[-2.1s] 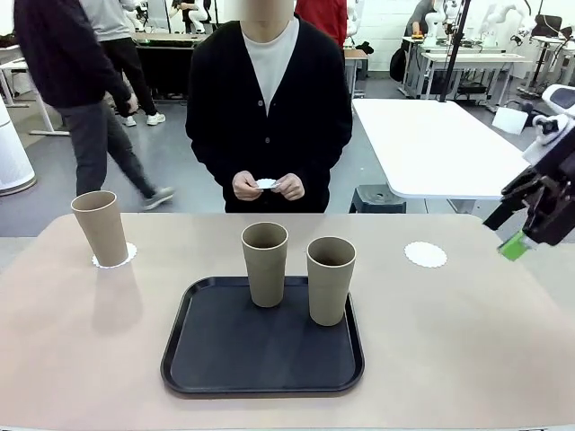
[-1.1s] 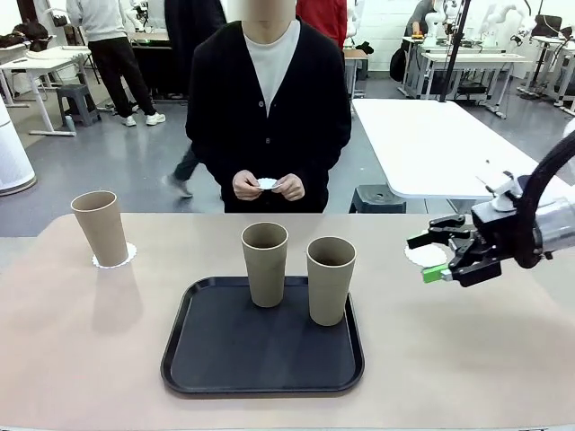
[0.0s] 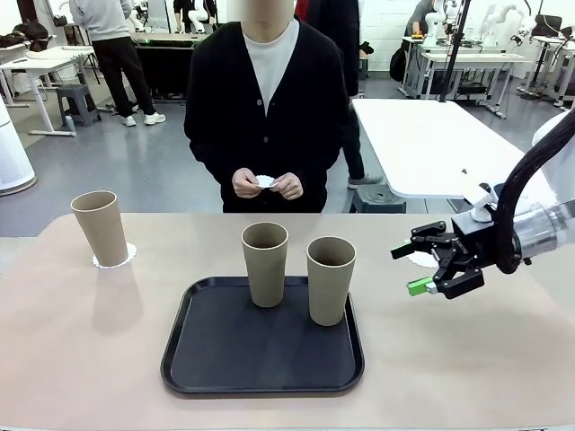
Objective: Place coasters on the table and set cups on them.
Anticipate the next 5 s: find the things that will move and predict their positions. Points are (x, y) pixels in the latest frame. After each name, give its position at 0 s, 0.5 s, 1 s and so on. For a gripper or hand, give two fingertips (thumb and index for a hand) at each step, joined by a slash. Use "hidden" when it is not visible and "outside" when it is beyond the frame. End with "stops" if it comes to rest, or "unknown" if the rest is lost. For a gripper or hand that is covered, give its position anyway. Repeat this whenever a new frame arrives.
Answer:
brown cup: (330, 279) (330, 279) (330, 279) (330, 279) (329, 279) (328, 279) (327, 279) (325, 279) (323, 278) (327, 274) (349, 252)
robot's right gripper: (391, 256)/(407, 289) (367, 263)/(378, 293) (357, 265)/(369, 295) (349, 271)/(361, 302) (339, 270)/(349, 300) (335, 273)/(345, 303) (328, 271)/(337, 301) (320, 271)/(328, 300) (312, 283)/(315, 295) (315, 275)/(321, 296) (336, 258)/(344, 281)

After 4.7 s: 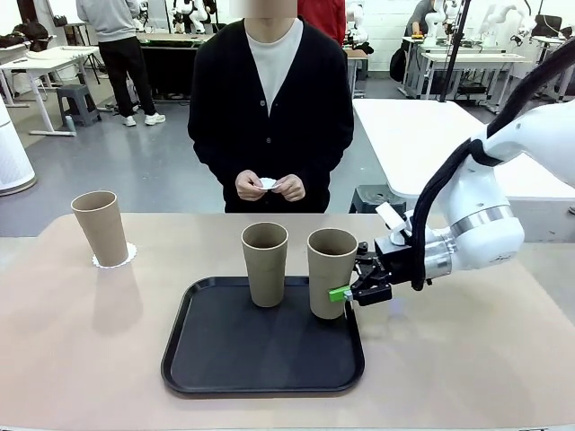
brown cup: (331, 272) (361, 238) (378, 205) (385, 204) (462, 171) (477, 154) (481, 148) (468, 158) (454, 178) (446, 197) (445, 202)
robot's right gripper: (320, 270)/(328, 295) (351, 236)/(359, 259) (366, 206)/(374, 229) (372, 206)/(381, 228) (442, 173)/(460, 193) (471, 148)/(481, 161) (473, 147)/(480, 160) (465, 153)/(473, 166) (439, 180)/(448, 194) (434, 200)/(445, 214) (434, 203)/(445, 217)

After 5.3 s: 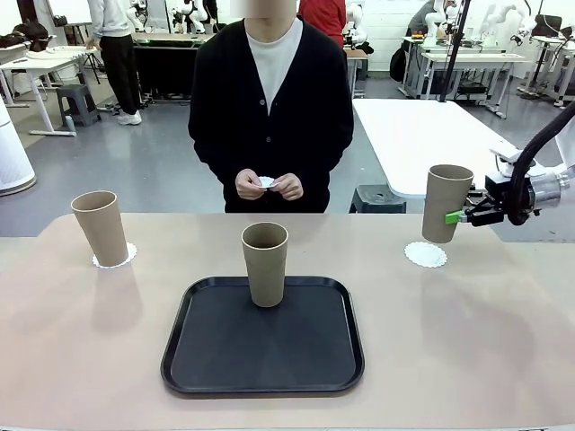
brown cup: (446, 203) (438, 212) (438, 216) (436, 220) (436, 224) stops
robot's right gripper: (434, 204)/(445, 218) (426, 212)/(438, 228) (425, 215)/(437, 231) (423, 220)/(435, 236) (424, 223)/(435, 238) (426, 224)/(439, 242) (429, 228)/(443, 245) (440, 227)/(453, 244) (472, 228)/(483, 241) (489, 198)/(484, 209) (514, 187)/(488, 200)

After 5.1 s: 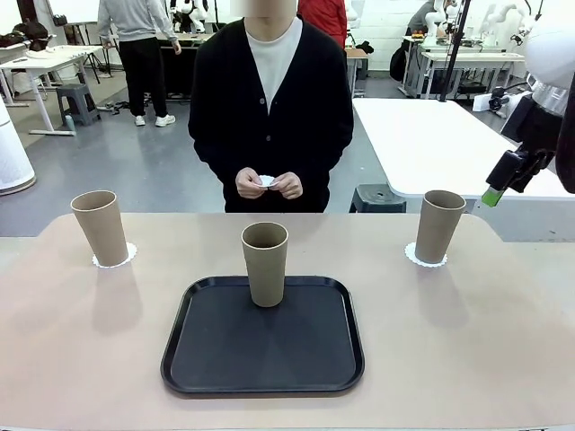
hand on the left: (261, 183)/(266, 189) (262, 183)/(267, 188) (263, 183)/(267, 188) (263, 182)/(268, 188) (264, 183)/(269, 188) (265, 183)/(270, 188) (264, 190)/(267, 196) (260, 208)/(259, 214) (256, 226)/(250, 232) (266, 214)/(263, 224) (285, 182)/(289, 198)
robot's right gripper: (515, 190)/(488, 202) (514, 185)/(487, 197) (513, 185)/(486, 197) (512, 187)/(485, 184) (539, 203)/(540, 163) (545, 205)/(565, 160) (573, 216)/outside stops

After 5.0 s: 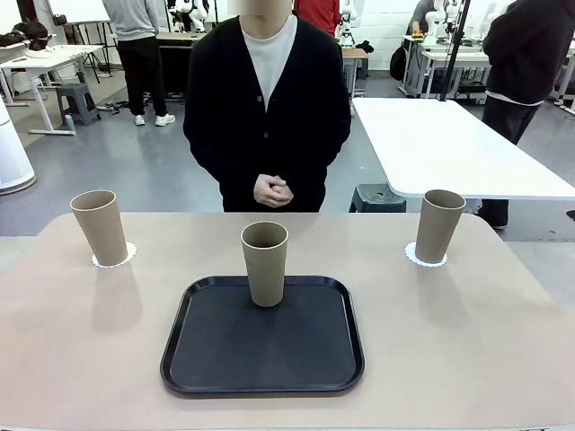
hand on the left: (285, 182)/(289, 198) (275, 189)/(281, 203) (272, 189)/(278, 204) outside outside outside outside outside outside outside outside
hand on the right: (273, 186)/(270, 196) (266, 191)/(263, 200) (263, 192)/(260, 201) outside outside outside outside outside outside outside outside
robot's right gripper: (571, 217)/outside (571, 217)/outside (571, 217)/outside (571, 217)/outside (569, 213)/outside (463, 150)/(463, 120) (363, 203)/(353, 217) (374, 224)/(368, 239) (367, 219)/(361, 237) (315, 217)/(316, 245) (305, 223)/(306, 249)

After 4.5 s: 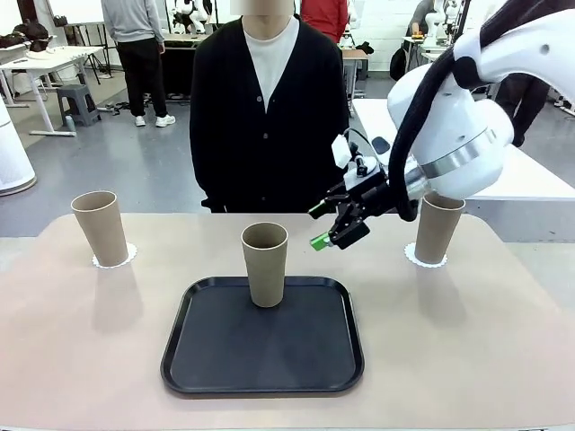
robot's right gripper: (315, 217)/(316, 245) (305, 223)/(306, 249) (304, 226)/(305, 252) (304, 226)/(305, 251) (304, 245)/(303, 268) (291, 256)/(288, 280) (282, 258)/(279, 282) (272, 261)/(271, 286) (266, 259)/(265, 284) (260, 256)/(259, 280) (254, 260)/(253, 284)

